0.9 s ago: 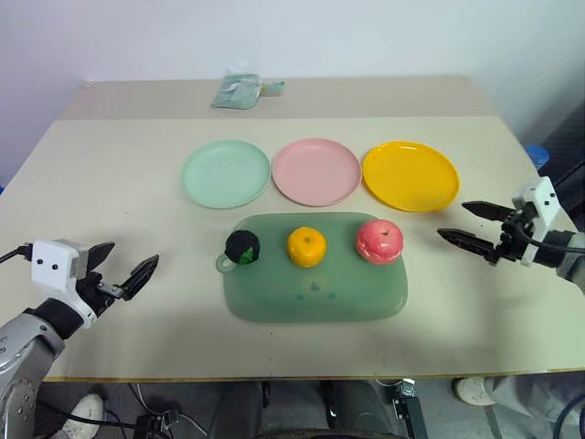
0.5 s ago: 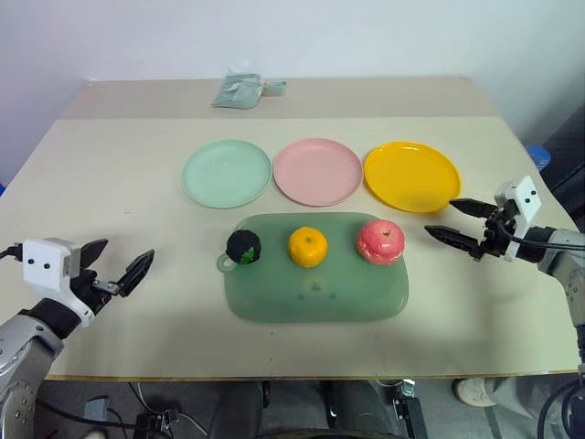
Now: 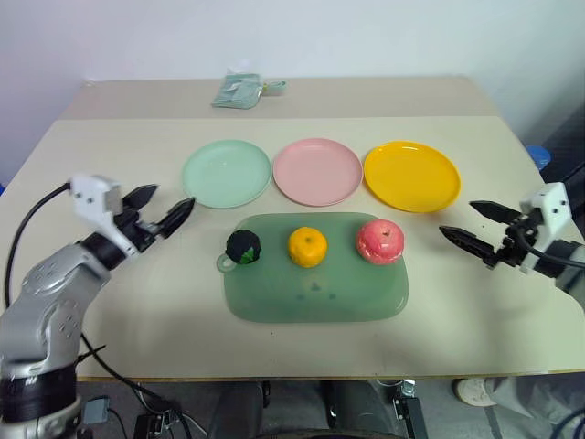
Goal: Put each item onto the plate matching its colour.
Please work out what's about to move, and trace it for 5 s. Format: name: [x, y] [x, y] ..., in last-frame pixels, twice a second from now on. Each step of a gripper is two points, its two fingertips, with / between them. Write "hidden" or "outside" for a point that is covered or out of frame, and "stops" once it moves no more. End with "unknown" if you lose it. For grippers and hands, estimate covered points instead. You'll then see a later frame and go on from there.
dark mangosteen with green leaves: [243, 247] [243, 247] [229, 188] [204, 177] [198, 177] stops
orange: [307, 247] [307, 247] [307, 247] [307, 247] [307, 247] [307, 247] [318, 213] [367, 182] [409, 173] stops
pink-red apple: [379, 241] [379, 241] [379, 241] [379, 241] [379, 241] [379, 241] [379, 241] [379, 241] [378, 238] [349, 192] [320, 167]
left gripper: [157, 186]/[196, 198] [238, 220]/[255, 253] [225, 174]/[242, 191] [200, 162]/[226, 163] [209, 209]/[235, 233] [223, 238]/[247, 270] [231, 252]/[253, 288] [236, 258]/[257, 294] [243, 255]/[264, 291] [224, 233]/[251, 265] [198, 215]/[232, 241]
right gripper: [469, 203]/[439, 228] [430, 238]/[408, 273] [420, 232]/[399, 269] [407, 214]/[384, 250] [356, 212]/[334, 249] [325, 218]/[305, 255] [328, 193]/[308, 223] [372, 156]/[345, 180] [398, 177]/[372, 206] [359, 180]/[339, 206] [374, 168]/[348, 192]

